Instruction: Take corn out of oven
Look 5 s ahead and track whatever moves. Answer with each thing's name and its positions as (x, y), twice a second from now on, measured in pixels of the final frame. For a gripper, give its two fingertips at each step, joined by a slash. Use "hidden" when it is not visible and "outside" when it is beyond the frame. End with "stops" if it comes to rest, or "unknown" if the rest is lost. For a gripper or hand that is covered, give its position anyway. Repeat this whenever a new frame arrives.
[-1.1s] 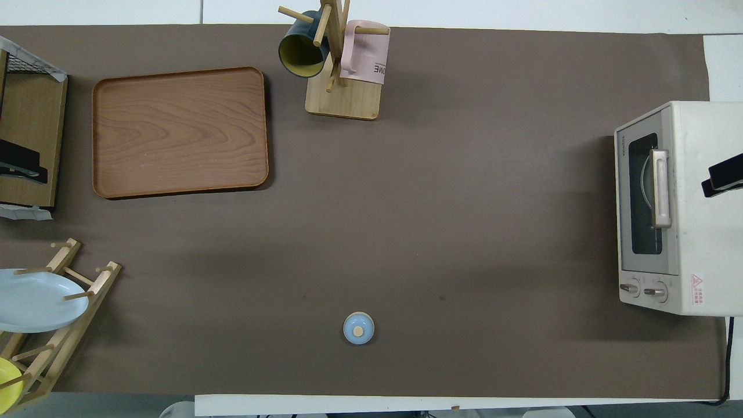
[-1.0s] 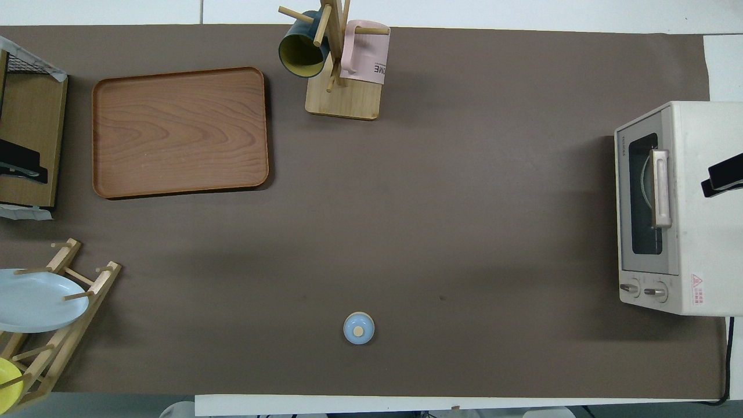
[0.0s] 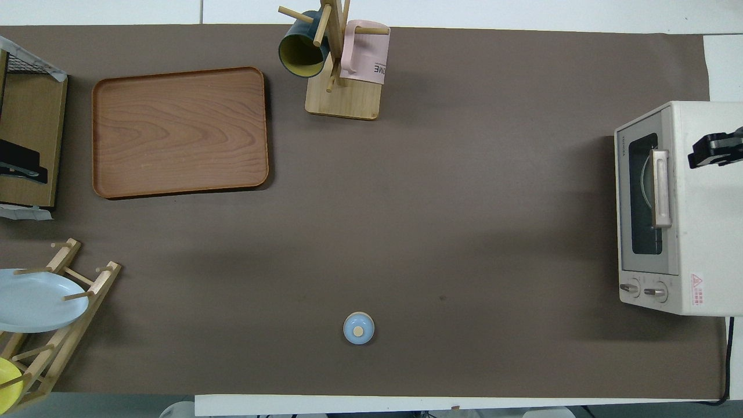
toaster oven door with glass window: (646, 193) (646, 193) (646, 193) (628, 193) (594, 196) (583, 199) stops
light green plate: (655, 180) (655, 180) (655, 180) (655, 180) (655, 180) (655, 180) hidden hidden hidden hidden (431, 187)
yellow corn cob: hidden hidden hidden hidden (661, 179) (661, 179) hidden hidden hidden hidden (445, 185)
robot's right gripper: (715, 163)/(690, 165) (673, 177)/(673, 177) (670, 182)/(670, 182) (640, 181)/(640, 182) (553, 172)/(552, 172) (538, 172)/(537, 172) (563, 164)/(535, 162) (609, 180)/(575, 174) (600, 184)/(592, 184) (534, 171)/(529, 171) (398, 187)/(394, 187)

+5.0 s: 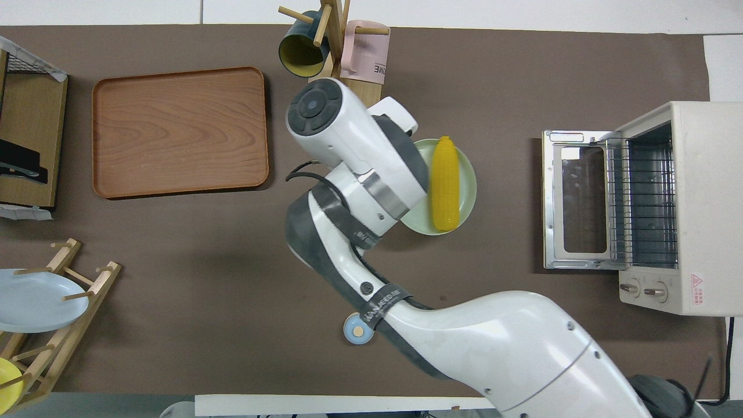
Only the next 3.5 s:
toaster oven door with glass window: (582, 200) (582, 200) (582, 200) (582, 200) (582, 200) (588, 198) (621, 194) (643, 193)
light green plate: (431, 187) (359, 209) stops
yellow corn cob: (445, 185) (368, 209) (368, 209) (368, 209) (368, 209) (320, 186) (202, 131) (194, 125)
robot's left gripper: (37, 176)/outside (38, 177)/outside (106, 189)/(47, 194) (338, 204)/(295, 211) (377, 196)/(341, 203) (339, 179)/(315, 185) (197, 115)/(172, 120) (170, 103)/(122, 112)
robot's right gripper: (390, 189)/(386, 189) (325, 207)/(320, 206) (357, 160)/(327, 154) (498, 176)/(494, 176) (531, 199)/(531, 199) (541, 197)/(541, 197) (617, 172)/(616, 172) (651, 181)/(642, 183)

